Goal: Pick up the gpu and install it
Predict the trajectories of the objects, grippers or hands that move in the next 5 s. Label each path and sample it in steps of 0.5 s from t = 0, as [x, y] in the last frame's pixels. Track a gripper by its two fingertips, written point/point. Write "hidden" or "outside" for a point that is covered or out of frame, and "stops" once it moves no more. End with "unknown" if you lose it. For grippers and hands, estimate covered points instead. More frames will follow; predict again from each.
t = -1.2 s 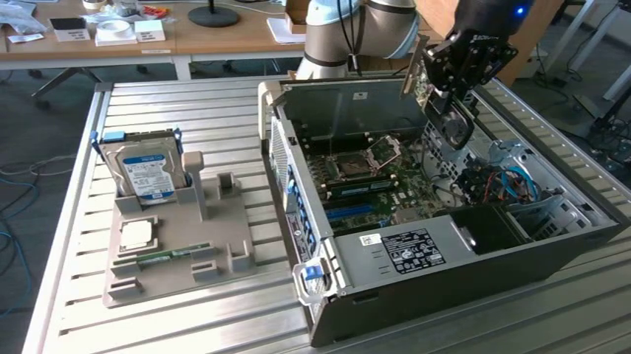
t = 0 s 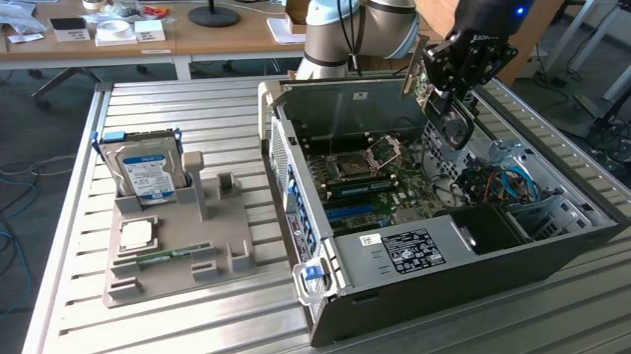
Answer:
graphics card: [441, 105] [444, 105] [448, 105] [451, 104] [453, 104] [455, 104] stops
gripper: [450, 107]/[441, 109] [453, 107]/[444, 108] [458, 106]/[448, 108] [462, 106]/[452, 108] [463, 107]/[453, 108] [465, 107]/[456, 108] stops

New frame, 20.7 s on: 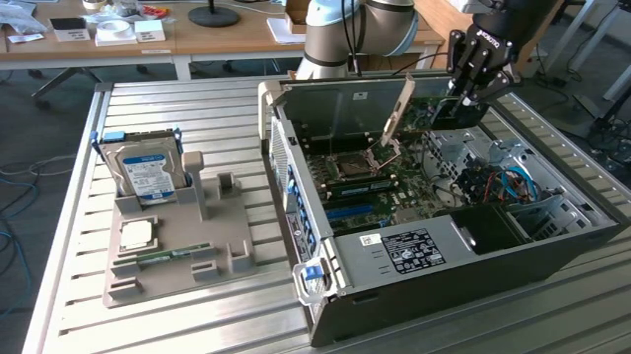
graphics card: [437, 112] [436, 113] [435, 114] [431, 116] [430, 116] [430, 117] [429, 117] stops
gripper: [450, 107]/[456, 114] [450, 107]/[456, 114] [448, 108]/[454, 115] [444, 109]/[450, 117] [443, 110]/[449, 117] [442, 111]/[448, 118] stops

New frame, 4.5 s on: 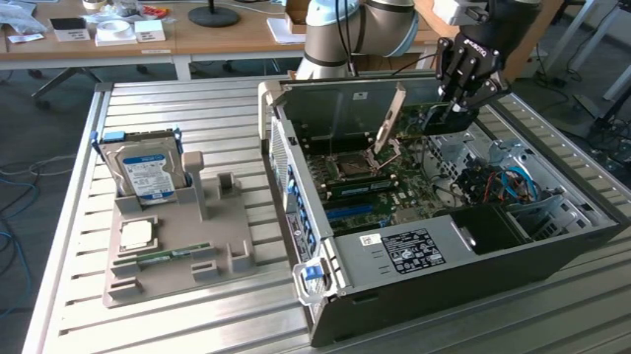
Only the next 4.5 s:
graphics card: [428, 118] [426, 120] [423, 122] [421, 125] [419, 127] stops
gripper: [440, 112]/[446, 120] [439, 113]/[444, 120] [435, 115]/[441, 122] [433, 118]/[438, 125] [431, 120]/[436, 127] [431, 120]/[436, 127] stops

